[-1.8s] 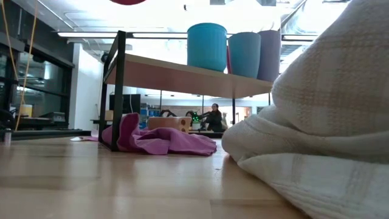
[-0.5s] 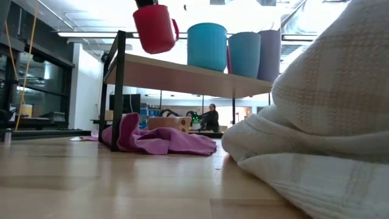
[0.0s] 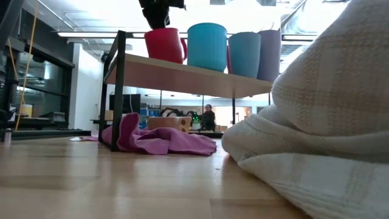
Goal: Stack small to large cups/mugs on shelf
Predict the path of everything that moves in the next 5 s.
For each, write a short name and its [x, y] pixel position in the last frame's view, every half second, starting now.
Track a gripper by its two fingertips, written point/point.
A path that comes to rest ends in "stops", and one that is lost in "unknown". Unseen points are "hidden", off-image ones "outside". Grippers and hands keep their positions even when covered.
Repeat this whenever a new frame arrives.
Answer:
red plastic mug: [165, 47] [170, 52] [172, 54] [174, 55] stops
black robot gripper: [159, 41]/[162, 39] [163, 47]/[166, 46] [166, 50]/[169, 49] [168, 52]/[171, 51] [168, 54]/[173, 52] [168, 56]/[174, 52] outside outside outside outside outside

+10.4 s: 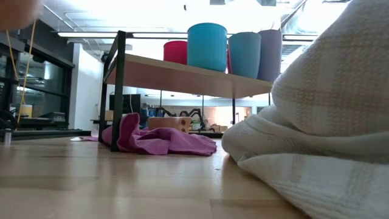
brown wooden cup: [15, 9] [46, 11] [78, 13] [108, 16] [128, 24] [134, 38] [134, 47] [134, 51] [135, 53] stops
black robot gripper: outside outside outside outside [130, 19]/[132, 17] [134, 35]/[136, 32] [134, 46]/[137, 43] [135, 50]/[138, 48] [136, 52]/[139, 50] stops

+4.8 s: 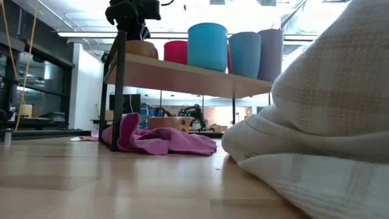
black robot gripper: [138, 53]/[140, 51] [138, 55]/[142, 52] [137, 56]/[148, 51] [143, 45]/[151, 46] [144, 34]/[151, 39] [146, 41]/[151, 44] [144, 59]/[149, 59] [143, 70]/[149, 70] [147, 85]/[151, 87] [151, 100]/[155, 102] [154, 109]/[160, 111]

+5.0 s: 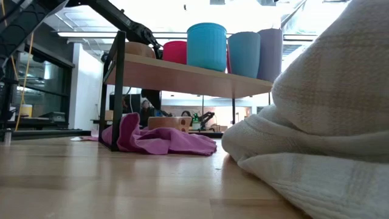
wooden cup with two-hole handle: [169, 127] [169, 127] [169, 127] [169, 127] [169, 127] [169, 127] [169, 127] [169, 127] [167, 124] [168, 113] [168, 92]
black robot gripper: [154, 109]/[160, 111] [154, 117]/[161, 119] [154, 122]/[163, 122] [155, 123]/[168, 122] [158, 125]/[171, 122] [158, 125]/[167, 123] [158, 125]/[163, 124] [157, 125]/[161, 125] [156, 123]/[159, 123] [159, 112]/[162, 112] [160, 90]/[163, 90]

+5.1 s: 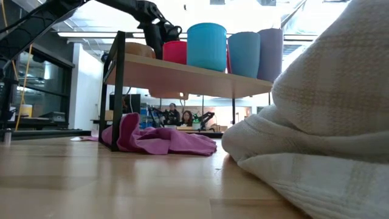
wooden cup with two-hole handle: [167, 87] [164, 64] [161, 45] hidden hidden hidden hidden [152, 0] [152, 2] [153, 6] [153, 9]
black robot gripper: [160, 86]/[163, 86] [157, 64]/[160, 63] [151, 44]/[154, 43] outside outside outside outside outside outside outside outside

